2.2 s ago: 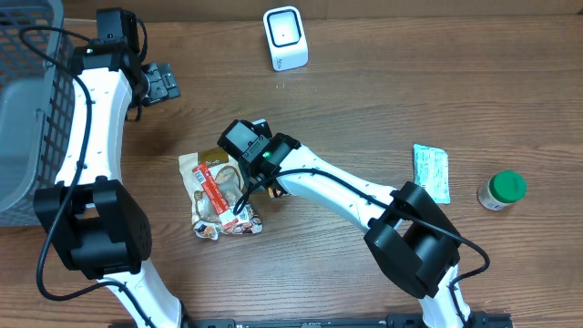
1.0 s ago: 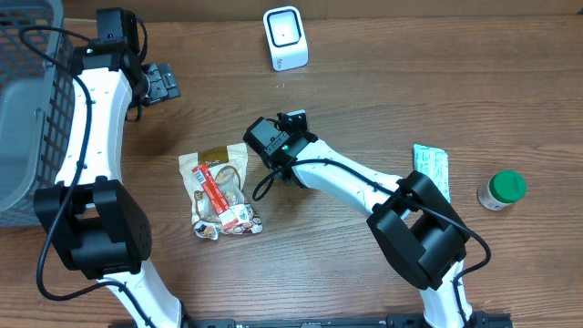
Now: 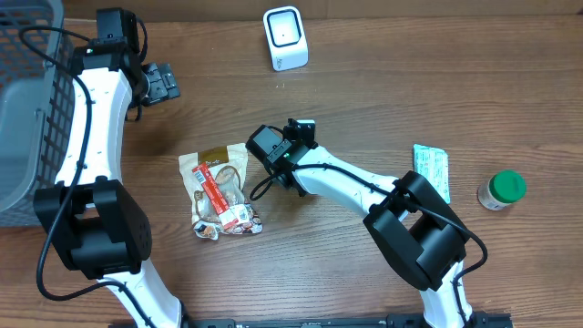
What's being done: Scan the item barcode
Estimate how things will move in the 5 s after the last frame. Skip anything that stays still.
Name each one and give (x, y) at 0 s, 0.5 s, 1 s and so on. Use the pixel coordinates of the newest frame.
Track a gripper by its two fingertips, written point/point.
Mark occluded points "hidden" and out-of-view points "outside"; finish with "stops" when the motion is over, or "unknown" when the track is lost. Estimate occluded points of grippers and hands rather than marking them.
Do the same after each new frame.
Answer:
small orange packet: hidden hidden (272, 95) (278, 42) (272, 18) (274, 21) (281, 27) (286, 21) (288, 20) (286, 32) (302, 65)
robot's right gripper: (303, 167)/(311, 167) (313, 163)/(313, 163) (284, 110)/(284, 110) (279, 36)/(279, 36) (271, 8)/(271, 8) (287, 9)/(287, 9) (285, 24)/(286, 24) (289, 13)/(289, 13) (292, 18)/(292, 18) (289, 27)/(289, 27) (295, 39)/(295, 39)

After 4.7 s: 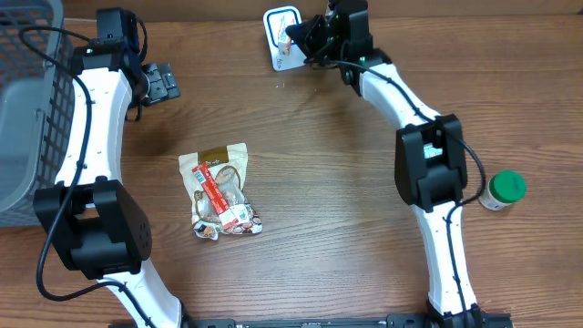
small orange packet: (284, 39) (314, 82) (366, 134) (396, 167) (393, 171) (391, 175) (393, 180) (403, 186) (415, 191) stops
robot's right gripper: (289, 30)/(289, 30) (317, 77)/(317, 77) (381, 141)/(381, 141) (405, 172)/(405, 172) (402, 172)/(402, 172) (386, 159)/(386, 159) (392, 165)/(392, 165) (407, 172)/(407, 172) (411, 185)/(411, 185) (405, 187)/(422, 188) (403, 174)/(421, 176)

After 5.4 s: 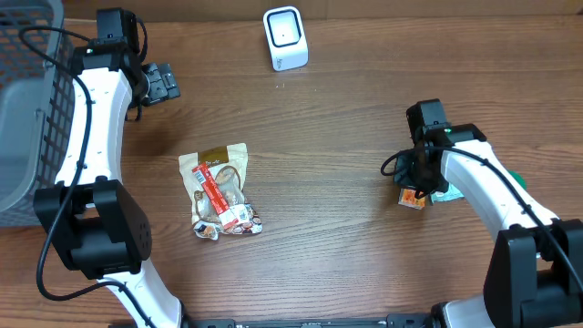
red stick sachet: (214, 195) (214, 195) (214, 195) (214, 195) (214, 195) (214, 195) (214, 195) (213, 196) (214, 195) (235, 168) (285, 149)
robot's right gripper: (407, 182)/(416, 184) (410, 184)/(420, 186) (409, 190)/(419, 192) (402, 171)/(426, 175) (311, 124)/(331, 124) (223, 197)/(234, 190) (218, 212)/(227, 204) (225, 216)/(231, 210) (228, 213)/(228, 213) (245, 184)/(245, 184) (297, 167)/(297, 167)

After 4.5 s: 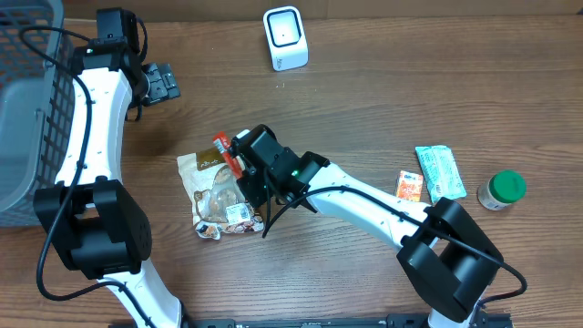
red stick sachet: (235, 168) (285, 149) (328, 147) stops
robot's left gripper: (123, 106)/(166, 91) (123, 106)/(166, 91) (123, 106)/(166, 91) (123, 106)/(166, 91) (149, 112)/(189, 94) (265, 98)/(278, 97) (302, 95)/(318, 93) (312, 118)/(324, 117) (310, 133)/(323, 131) (308, 131)/(322, 129) (315, 134)/(328, 132)
robot's right gripper: (245, 184)/(245, 184) (297, 167)/(297, 167) (335, 157)/(336, 157) (333, 161)/(348, 153) (339, 158)/(355, 154) (347, 157)/(361, 156) (346, 161)/(361, 160) (346, 161)/(361, 160) (340, 160)/(355, 157) (341, 166)/(355, 163) (341, 166)/(355, 163)

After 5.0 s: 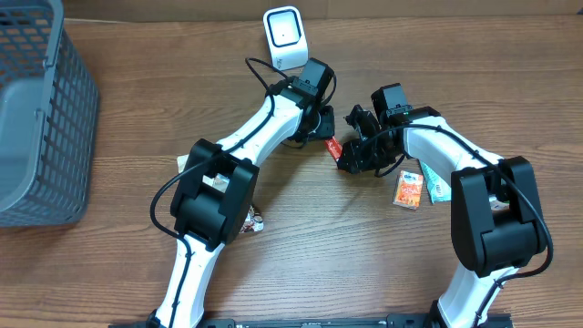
red stick sachet: (332, 144) (332, 147) (331, 148) (329, 149) (325, 152) (321, 155) (314, 157) (314, 157) (317, 154) (321, 150) (325, 153)
robot's left gripper: (315, 134)/(328, 132) (309, 143)/(321, 141) (309, 133)/(327, 130) (314, 137)/(320, 136) (301, 139)/(313, 138) (308, 138)/(318, 137) (311, 140)/(314, 139) (313, 140)/(313, 140) (318, 137)/(318, 137) (322, 137)/(322, 137) (312, 137)/(329, 132)
robot's right gripper: (341, 166)/(355, 163) (335, 167)/(351, 164) (330, 171)/(346, 166) (330, 172)/(346, 167) (330, 173)/(345, 168) (329, 173)/(344, 169) (328, 177)/(341, 173) (324, 178)/(338, 174) (315, 179)/(326, 178) (316, 172)/(322, 172) (323, 171)/(323, 171)

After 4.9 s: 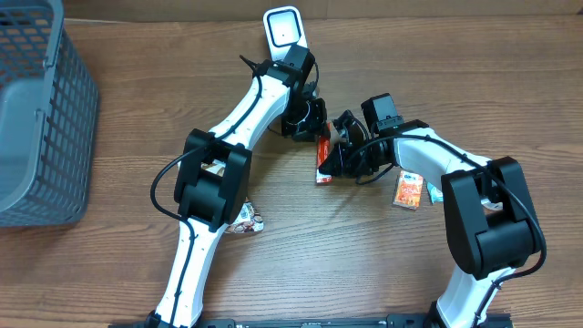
red stick sachet: (324, 153) (325, 153) (326, 153) (329, 148) (340, 102) (331, 16) (326, 14) (309, 31) (305, 36) stops
robot's left gripper: (318, 138)/(327, 135) (287, 108)/(305, 101) (195, 98)/(223, 88) (159, 101)/(198, 86) stops
robot's right gripper: (322, 171)/(322, 171) (324, 171)/(324, 171) (325, 172)/(325, 172) (326, 172)/(326, 172) (346, 126)/(347, 126) (346, 48)/(346, 48) (342, 29)/(342, 29) (326, 46)/(326, 46) (325, 54)/(325, 54) (326, 49)/(326, 49) (325, 55)/(325, 55)

